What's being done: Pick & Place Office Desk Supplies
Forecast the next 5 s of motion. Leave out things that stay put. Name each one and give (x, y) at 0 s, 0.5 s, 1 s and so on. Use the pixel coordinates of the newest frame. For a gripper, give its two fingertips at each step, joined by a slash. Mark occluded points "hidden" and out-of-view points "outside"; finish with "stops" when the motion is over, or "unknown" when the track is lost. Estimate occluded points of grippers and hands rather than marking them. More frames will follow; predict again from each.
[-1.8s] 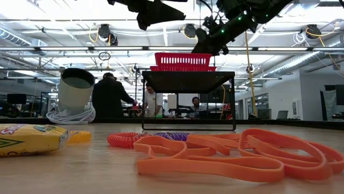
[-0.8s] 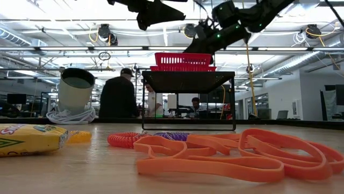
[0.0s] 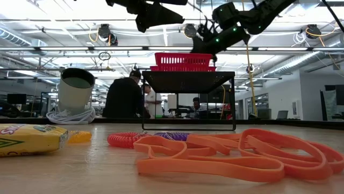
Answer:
yellow spiral coil band: (75, 137) (75, 137) (75, 137) (75, 137) (75, 137) (75, 137) (75, 137) (83, 124) (96, 104) (110, 83) (138, 46)
robot's left gripper: (183, 19)/(186, 2) (183, 19)/(186, 2) (183, 19)/(186, 2) (183, 20)/(186, 3) (136, 47)/(137, 29) (30, 88)/(35, 71) (71, 116)/(73, 107) (68, 148)/(70, 148) (64, 149)/(64, 150) (96, 106)/(96, 106) (141, 24)/(141, 24)
robot's right gripper: (183, 65)/(186, 67) (188, 69)/(191, 70) (181, 68)/(182, 69) (182, 69)/(184, 70) (193, 44)/(194, 44) (213, 33)/(212, 35) (211, 44)/(210, 45) (212, 39)/(211, 40) (212, 39)/(211, 40) (215, 31)/(214, 33) (237, 27)/(236, 28)

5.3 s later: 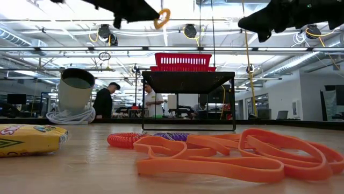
yellow spiral coil band: (162, 18) (162, 39) (170, 53) hidden hidden hidden hidden hidden hidden hidden hidden
red spiral coil band: (130, 140) (130, 140) (130, 140) (130, 140) (130, 140) (130, 140) (130, 140) (127, 140) (124, 140) (128, 131) (137, 117)
robot's left gripper: (159, 19)/(160, 18) (157, 39)/(158, 38) (165, 55)/(167, 54) (163, 57)/(168, 55) (176, 27)/(177, 17) (148, 36)/(143, 20) (138, 73)/(131, 61) (134, 122)/(126, 119) (132, 144)/(126, 149) (124, 148)/(123, 150) (132, 110)/(132, 110)
robot's right gripper: (239, 31)/(238, 33) (240, 37)/(238, 39) stops

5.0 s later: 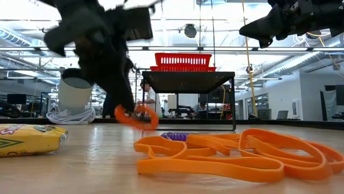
red spiral coil band: (137, 117) (157, 46) (165, 22) (164, 22) (163, 23) (163, 34) (164, 45) (159, 61) (134, 100) (119, 123) (119, 123)
robot's left gripper: (132, 110)/(132, 110) (151, 41)/(151, 40) (170, 17)/(171, 16) (168, 15)/(169, 15) (157, 24)/(158, 24) (154, 38)/(155, 37) (162, 54)/(163, 54) (160, 55)/(163, 54) (159, 48)/(167, 44) (130, 68)/(139, 68) (118, 101)/(129, 101)

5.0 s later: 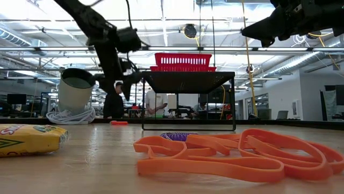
red spiral coil band: (119, 123) (119, 123) (119, 123) (115, 123) (120, 105) (136, 74) (149, 47) hidden hidden hidden hidden
robot's left gripper: (118, 101)/(129, 101) (117, 124)/(128, 126) (116, 130)/(122, 131) (117, 126)/(118, 127) (124, 104)/(124, 104) (140, 67)/(140, 67) (153, 42)/(153, 41) (163, 49)/(163, 48) (161, 48)/(168, 42) (146, 7)/outside outside

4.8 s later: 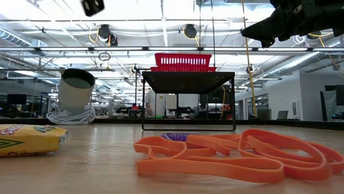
yellow crayon box: hidden hidden hidden hidden hidden hidden (135, 37) (179, 9) (193, 5) stops
robot's left gripper: outside outside outside outside outside outside (127, 54)/(131, 48) outside outside outside outside
robot's right gripper: (242, 40)/(241, 42) (242, 40)/(241, 42) (243, 40)/(241, 42) (243, 40)/(241, 42) (243, 40)/(241, 41) (243, 40)/(241, 41) (242, 29)/(240, 31) (233, 26)/(230, 29) (215, 5)/(204, 21) (188, 10)/(180, 30) (186, 16)/(182, 26)

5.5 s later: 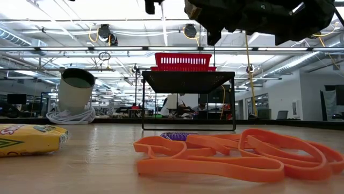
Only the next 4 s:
yellow crayon box: (192, 5) (191, 7) (193, 21) (197, 43) hidden hidden hidden hidden hidden
robot's left gripper: outside outside outside (166, 9)/outside (165, 15)/(177, 2) (165, 16)/(177, 3) (163, 20)/(175, 10) (161, 27)/(170, 17) (61, 66)/(52, 26)
robot's right gripper: (186, 15)/(183, 23) (194, 14)/(193, 20) (193, 27)/(193, 32) (199, 51)/(202, 52) (204, 61)/(208, 63) (198, 65)/(204, 68) (193, 49)/(196, 56) outside/(203, 4) outside

